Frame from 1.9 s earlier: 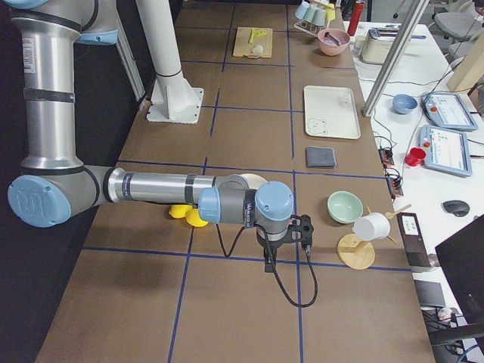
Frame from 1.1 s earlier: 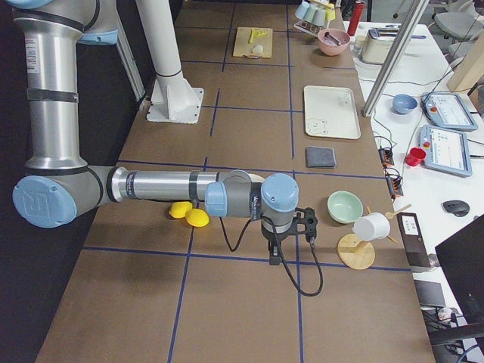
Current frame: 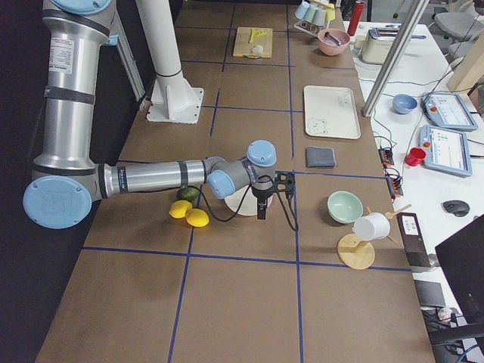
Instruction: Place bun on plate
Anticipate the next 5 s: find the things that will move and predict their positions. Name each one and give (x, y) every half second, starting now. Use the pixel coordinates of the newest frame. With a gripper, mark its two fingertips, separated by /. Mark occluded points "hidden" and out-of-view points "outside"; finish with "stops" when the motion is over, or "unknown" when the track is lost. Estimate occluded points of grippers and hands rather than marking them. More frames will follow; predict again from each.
round cream plate: (249, 194) (249, 194) (249, 194) (250, 191) (252, 184) (254, 177) (262, 134) (265, 105) (258, 103) stops
robot's right gripper: (262, 195)/(261, 216) (256, 200)/(253, 219) (250, 205)/(247, 223) (248, 208)/(246, 223) (247, 212)/(246, 214) (255, 189)/(255, 191) (267, 146)/(266, 147) (257, 115)/(257, 115) (252, 116)/(252, 116) (253, 114)/(252, 119) (265, 106)/(260, 122)

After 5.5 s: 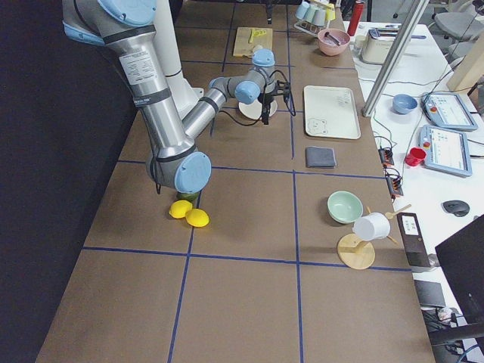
small white bun: (257, 50) (257, 50) (257, 50) (257, 50) (257, 50) (257, 50) (257, 50) (257, 49) (258, 56) (259, 66) (259, 77)
robot's left gripper: (270, 16)/(270, 23) (260, 32)/(261, 40) (256, 40)/(256, 48) (258, 44)/(257, 52) (257, 45)/(257, 52) (257, 47)/(257, 52) (257, 48)/(257, 52) (257, 48)/(257, 50) (259, 47)/(259, 50) (263, 57)/(263, 60) (255, 81)/(256, 84)
robot's right gripper: (268, 108)/(266, 123) (273, 113)/(272, 128) (275, 115)/(274, 130) (275, 116)/(274, 131) (274, 118)/(273, 133) (274, 118)/(273, 133) (274, 119)/(273, 134) (275, 118)/(274, 133) (279, 118)/(277, 134) (285, 135)/(286, 152) (290, 172)/(294, 192)

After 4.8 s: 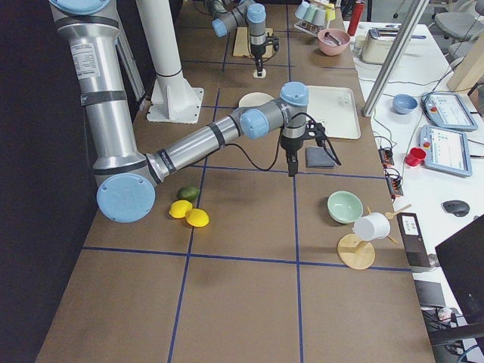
small white bun: (259, 73) (257, 85) (256, 96) (254, 104) stops
robot's left gripper: (258, 75)/(258, 77) (254, 95)/(254, 98) (254, 102)/(254, 105) (254, 102)/(254, 107) (254, 96)/(255, 106) (260, 79)/(260, 89) (269, 50)/(268, 60) (283, 17)/(280, 27) outside/(285, 3) outside outside
robot's right gripper: (289, 159)/(292, 178) (290, 193)/(295, 216) (287, 200)/(291, 224) (285, 201)/(289, 226) (285, 202)/(289, 226) (281, 208)/(285, 233) (268, 221)/(272, 248) (266, 228)/(270, 255) (264, 236)/(266, 264) stops

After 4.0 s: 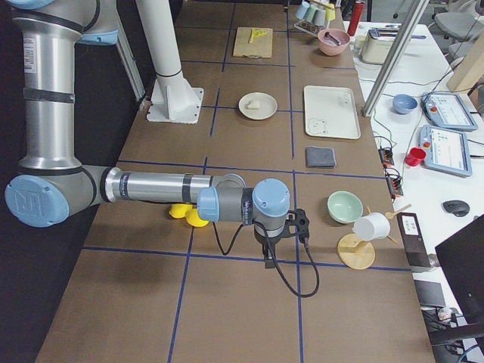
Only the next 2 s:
robot's left gripper: outside/(285, 2) outside outside outside outside

